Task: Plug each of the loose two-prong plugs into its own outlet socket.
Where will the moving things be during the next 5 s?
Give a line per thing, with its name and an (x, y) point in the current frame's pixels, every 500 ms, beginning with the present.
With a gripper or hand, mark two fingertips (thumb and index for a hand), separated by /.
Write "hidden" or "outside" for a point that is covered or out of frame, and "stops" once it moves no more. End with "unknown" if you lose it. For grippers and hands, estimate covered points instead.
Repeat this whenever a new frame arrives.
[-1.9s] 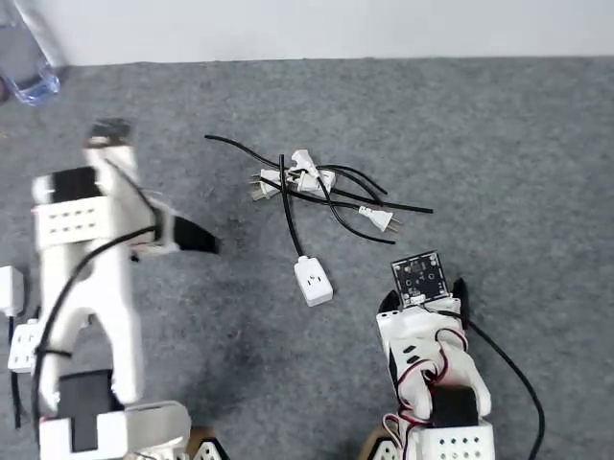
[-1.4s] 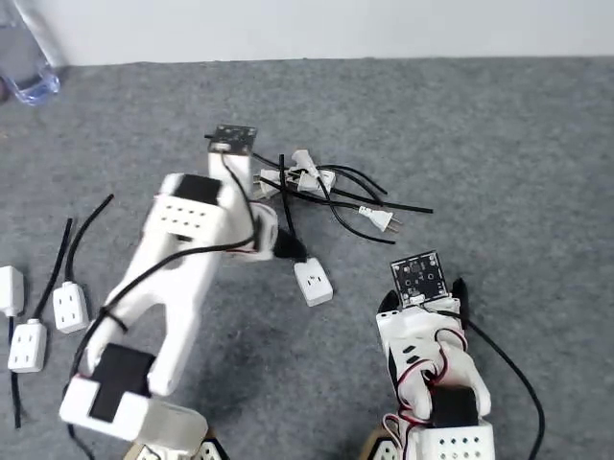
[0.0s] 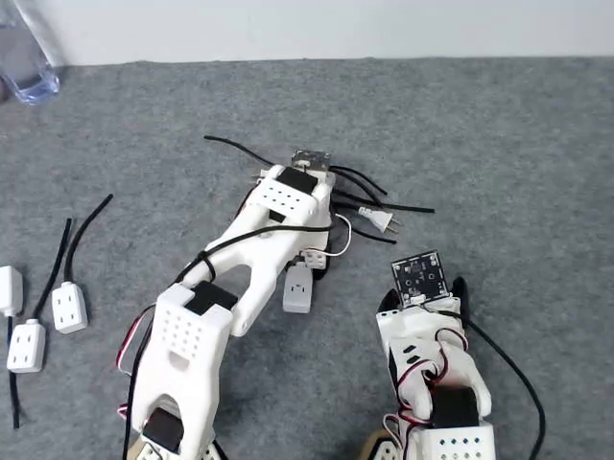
white outlet socket with black cord: (301, 257) (246, 253) (136, 240) (38, 263) (13, 286) hidden (22, 280) (37, 284) (42, 284) stops
left gripper: (296, 266)/(316, 275) (239, 270)/(259, 275) (131, 258)/(151, 261) (36, 276)/(58, 276) (8, 291)/(24, 290) (4, 284)/(19, 281) (12, 286)/(52, 280) (31, 287)/(94, 271) (75, 263)/(143, 248) (111, 254)/(180, 245) (123, 278)/(186, 272)
right gripper: (393, 289)/(460, 277) (393, 289)/(460, 277) (393, 289)/(460, 277) (393, 289)/(460, 277) (393, 289)/(460, 277) (393, 289)/(460, 277) (394, 289)/(461, 277) (397, 290)/(466, 274) (405, 280)/(480, 262) (410, 260)/(484, 245) (400, 243)/(465, 219)

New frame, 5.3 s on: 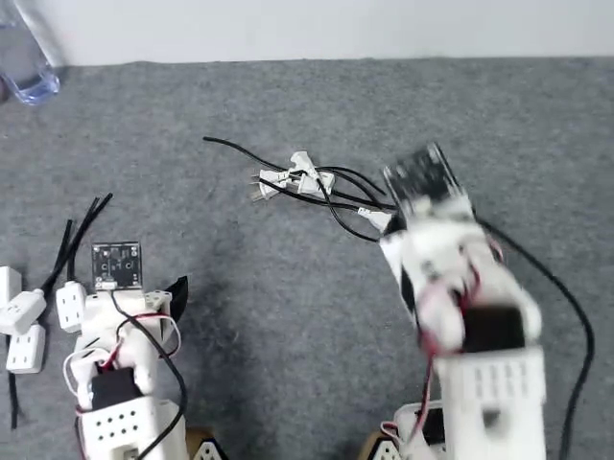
white two-prong plug with black cord: (329, 196) (329, 196) (329, 196) (329, 196) (330, 197) (351, 198) (428, 199) (579, 226) (608, 268) (589, 269) (570, 269)
white two-prong plug with black cord: (341, 205) (341, 205) (341, 205) (341, 205) (340, 206) (356, 208) (435, 201) (572, 226) (601, 264) (581, 260) (562, 257)
white two-prong plug with black cord: (309, 182) (309, 182) (309, 182) (309, 182) (309, 184) (326, 194) (408, 205) (537, 233) (573, 269) (562, 263) (552, 257)
white two-prong plug with black cord: (311, 174) (311, 174) (311, 174) (311, 174) (310, 174) (310, 177) (314, 193) stops
white two-prong plug with black cord: (355, 196) (355, 196) hidden hidden (354, 196) (352, 192) (344, 182) stops
right gripper: (393, 218)/(453, 192) (332, 209)/(365, 174) (342, 218)/(353, 176) (340, 214)/(349, 182) (341, 210)/(346, 188) (362, 207)/(365, 195) (445, 205)/(448, 194) (581, 235)/(589, 225) (612, 278)/(612, 268) (590, 271)/(600, 252) (566, 264)/(587, 236)

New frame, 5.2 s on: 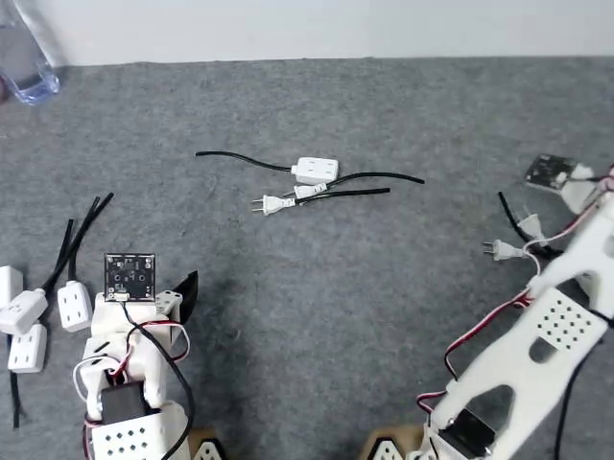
white two-prong plug with black cord: (315, 197) (315, 197) (315, 197) (315, 201) (315, 216) (315, 216) (315, 216) (319, 217) (354, 210) (430, 188) (502, 191)
white two-prong plug with black cord: (347, 181) (347, 181) (347, 182) (348, 188) (352, 202) (352, 202) (352, 202) (356, 203) (393, 200) (473, 189) (597, 223)
right gripper: (556, 261)/(581, 230) (469, 198)/(489, 164) (371, 195)/(393, 163) (370, 200)/(389, 171) (372, 206)/(383, 178) (359, 210)/(365, 181) (367, 216)/(369, 197) (375, 215)/(377, 203) (418, 211)/(421, 201) (494, 202)/(499, 193) (612, 247)/(612, 238)

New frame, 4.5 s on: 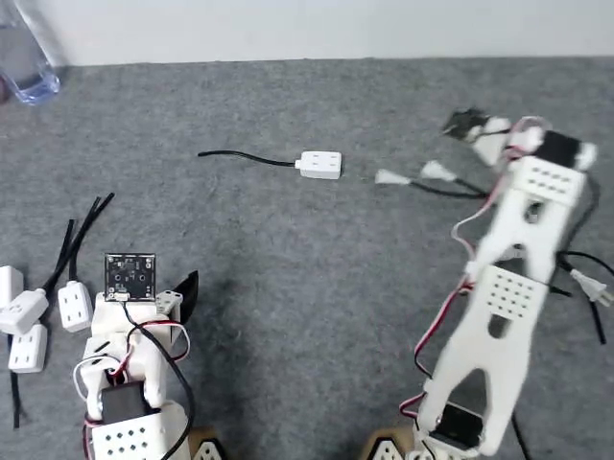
white two-prong plug with black cord: (430, 188) (502, 191) stops
white two-prong plug with black cord: (473, 189) (597, 223) (602, 254) (610, 244) stops
left gripper: (132, 275)/(198, 270) (133, 275)/(198, 271) (133, 275)/(198, 271) (133, 275)/(198, 271) (133, 275)/(198, 271) (133, 275)/(199, 271) (134, 276)/(199, 272) (135, 277)/(200, 273) (135, 271)/(201, 269) (135, 258)/(201, 256) (111, 226)/(185, 221)
right gripper: (494, 202)/(499, 193) (612, 247)/(612, 238) (612, 283)/(612, 273) (612, 257)/(612, 230) (489, 171)/(520, 142) (345, 172)/(371, 142) (344, 181)/(364, 148) (342, 189)/(356, 154) (354, 195)/(368, 162) (388, 198)/(410, 173) (404, 205)/(432, 186)

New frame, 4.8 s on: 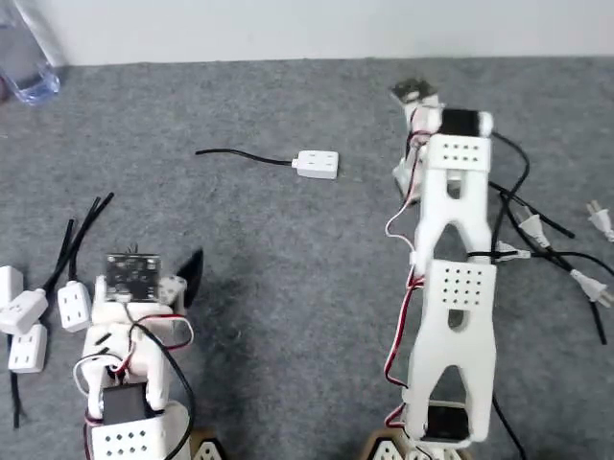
white outlet socket with black cord: (284, 162) (284, 162) (284, 162) (284, 162) (284, 162) (284, 162) (284, 162) (277, 188) (262, 224) (258, 229) (258, 229)
left gripper: (134, 249)/(201, 248) (76, 192)/(161, 181) (21, 79)/(111, 70) (43, 0)/(120, 0) (156, 8)/(211, 0) (217, 97)/(267, 95) (224, 144)/(271, 148) (219, 174)/(265, 185) (201, 195)/(242, 210) (157, 184)/(184, 202) (163, 121)/(203, 134)
right gripper: (408, 199)/(436, 180) (398, 213)/(427, 195) (391, 220)/(422, 203) stops
hand on the left: outside outside outside (130, 395)/(6, 374) (262, 446)/(192, 356) (279, 446)/(266, 400) (273, 458)/(265, 451) outside outside outside outside

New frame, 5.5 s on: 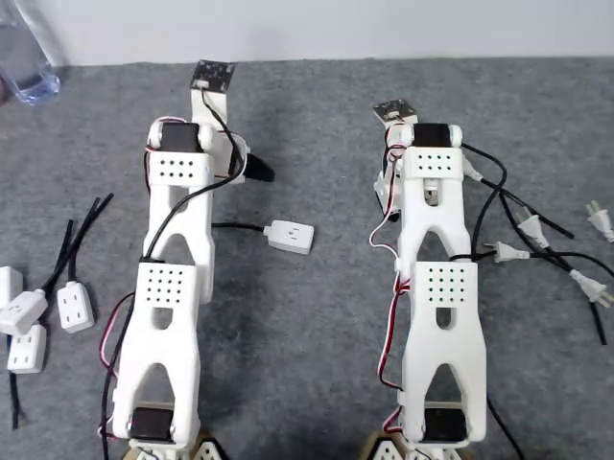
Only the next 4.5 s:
white outlet socket with black cord: (258, 229) (255, 236) (251, 250) (247, 264) (244, 275) stops
left gripper: (217, 168)/(273, 177) (221, 213)/(264, 236) (204, 211)/(256, 238) (186, 210)/(249, 240) (173, 212)/(241, 246) (175, 230)/(231, 268) (177, 248)/(222, 291) (208, 243)/(234, 290) (246, 250)/(254, 300) (271, 258)/(276, 308)

